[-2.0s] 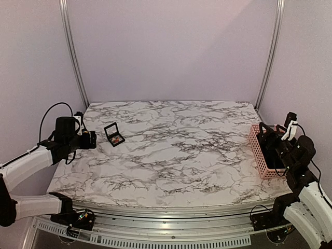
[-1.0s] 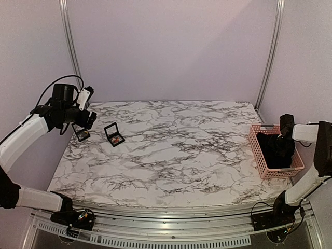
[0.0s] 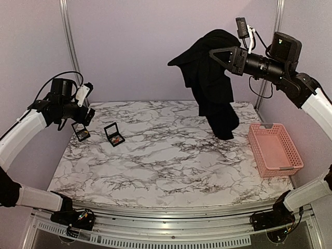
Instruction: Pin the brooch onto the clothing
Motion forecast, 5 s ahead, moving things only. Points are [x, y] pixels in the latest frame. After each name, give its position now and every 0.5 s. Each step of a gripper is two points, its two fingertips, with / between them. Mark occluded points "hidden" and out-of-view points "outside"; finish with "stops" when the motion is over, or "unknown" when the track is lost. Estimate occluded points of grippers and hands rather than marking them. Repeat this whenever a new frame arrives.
black T-shirt: [210, 78] [171, 124] [161, 161] [162, 160] [170, 156] [169, 159] [174, 154] [183, 131] [191, 99] [199, 66] [189, 95]
robot's left gripper: [76, 104]/[94, 115] [84, 103]/[98, 114] [122, 166]/[121, 184] [120, 170]/[119, 185] [125, 144]/[128, 160] [142, 175]/[137, 194] [136, 184]/[136, 184] [123, 118]/[123, 118] [135, 37]/[135, 37] [127, 50]/[127, 50] [92, 49]/[92, 49]
robot's right gripper: [210, 52]/[210, 52] [195, 97]/[204, 101] [207, 128]/[220, 129] [200, 152]/[209, 150] [212, 161]/[212, 161] [205, 130]/[205, 130] [213, 127]/[214, 127] [247, 92]/[247, 92] [255, 16]/[255, 16] [278, 2]/[279, 2] [311, 9]/[311, 9]

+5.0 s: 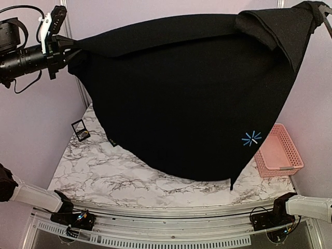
black T-shirt: [189, 91] [191, 154] [189, 157] [188, 154] [188, 155] [189, 155] [190, 152] [197, 142] [195, 111] [203, 70] [204, 89]
robot's left gripper: [90, 46]/[90, 46] [135, 99]/[135, 99] [146, 111]/[146, 111] [132, 90]/[144, 101] [140, 103]/[145, 122] [119, 161]/[117, 180] [123, 163]/[123, 170] [118, 140]/[118, 140] [136, 70]/[136, 70] [123, 26]/[124, 26] [130, 76]/[131, 76]
robot's right gripper: [315, 7]/[315, 7] [245, 74]/[246, 74] [231, 98]/[232, 99] [231, 89]/[242, 98] [231, 115]/[240, 117] [239, 176]/[257, 179] [245, 183]/[245, 183] [247, 136]/[247, 136] [245, 63]/[245, 63] [260, 13]/[260, 13] [252, 78]/[252, 78]

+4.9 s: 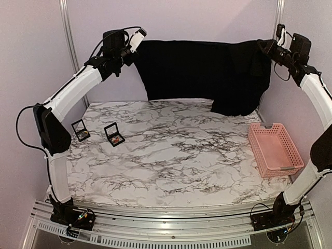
black T-shirt: [208, 74] [195, 133] [193, 145] [189, 153] stops
robot's left gripper: [129, 47]/[129, 47] [120, 132]/[121, 132] [118, 156]/[118, 156] [112, 165]/[113, 182] [101, 120]/[108, 129] [108, 134]/[113, 139] [108, 136]/[117, 142] [110, 135]/[120, 139] [111, 137]/[119, 140] [110, 139]/[119, 146] [110, 137]/[119, 145]
robot's right gripper: [258, 41]/[258, 41] [242, 149]/[242, 149] [245, 177]/[245, 177] [248, 168]/[260, 178] [236, 133]/[245, 138] [228, 146]/[233, 147] [224, 145]/[230, 146] [221, 147]/[227, 148] [221, 147]/[227, 148] [222, 145]/[228, 146] [223, 144]/[228, 145]

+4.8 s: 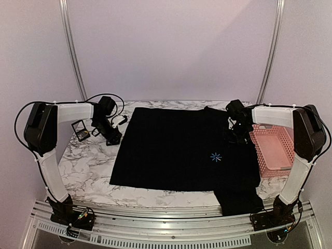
round brooch: hidden hidden hidden hidden [144, 122] [157, 136] hidden [165, 127] [187, 127] [196, 138] [196, 140]
robot's left gripper: [110, 135]/[119, 143] [112, 139]/[118, 144] [112, 141]/[117, 145] [115, 129]/[120, 133] [145, 124]/[146, 132] [158, 135]/[156, 144] [159, 138]/[157, 146] [139, 104]/[137, 129] [131, 114]/[131, 144] [187, 135]/[189, 147] [193, 139]/[193, 139]
robot's right gripper: [223, 145]/[228, 146] [223, 144]/[228, 145] [223, 143]/[229, 144] [207, 130]/[214, 130] [175, 129]/[175, 112] [160, 144]/[158, 128] [156, 139]/[156, 139] [168, 121]/[168, 121] [192, 124]/[192, 124] [199, 135]/[199, 135] [199, 139]/[199, 138]

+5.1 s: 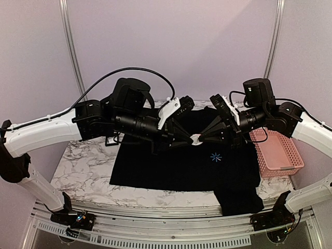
round brooch: [196, 140] [193, 133] [191, 130] [192, 129] [192, 127] [192, 126] [191, 127] [191, 130] [191, 131] [191, 129] [191, 127]
robot's left gripper: [192, 140]/[193, 142] [189, 140]/[189, 140] [187, 133]/[187, 133] [187, 131]/[187, 131] [188, 131]/[188, 131] [188, 130]/[188, 130] [187, 130]/[187, 131] [185, 131]/[185, 131] [186, 134]/[186, 134] [187, 135]/[187, 135] [180, 121]/[185, 149]
robot's right gripper: [199, 138]/[199, 138] [201, 144]/[197, 128] [199, 136]/[197, 121] [193, 131]/[191, 123] [193, 130]/[192, 125] [191, 128]/[191, 127] [188, 129]/[187, 126] [201, 145]/[197, 127] [198, 135]/[198, 126] [195, 132]/[195, 129] [196, 127]/[196, 127]

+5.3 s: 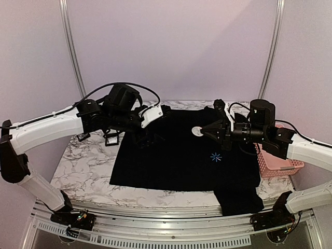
black T-shirt: [189, 154] [188, 154] [184, 154] [178, 157] [172, 159] [171, 160] [171, 160] [171, 160] [170, 160] [166, 162] [166, 162]
round brooch: [198, 131] [211, 125] [212, 132] [215, 135] [218, 138] [221, 137] [222, 136] [224, 133] [222, 138] [217, 141] [213, 145]
black hinged display box: [111, 135] [111, 135] hidden hidden hidden [99, 135] [99, 135] [99, 134] hidden [99, 134] [99, 134]
robot's left gripper: [157, 121]/[163, 141] [131, 152]/[133, 166] [116, 154]/[118, 167] [103, 155]/[105, 169] [117, 140]/[114, 160] [136, 129]/[130, 152] [171, 152]/[173, 169] [201, 163]/[207, 178] [203, 172]/[203, 172] [199, 166]/[199, 166] [195, 163]/[195, 164]
robot's right gripper: [201, 130]/[201, 130] [213, 125]/[213, 125] [215, 133]/[215, 133] [216, 134]/[216, 134] [220, 138]/[220, 138] [224, 136]/[224, 136] [225, 135]/[225, 135] [226, 132]/[226, 132] [225, 136]/[225, 136] [219, 141]/[219, 141] [214, 146]/[214, 146]

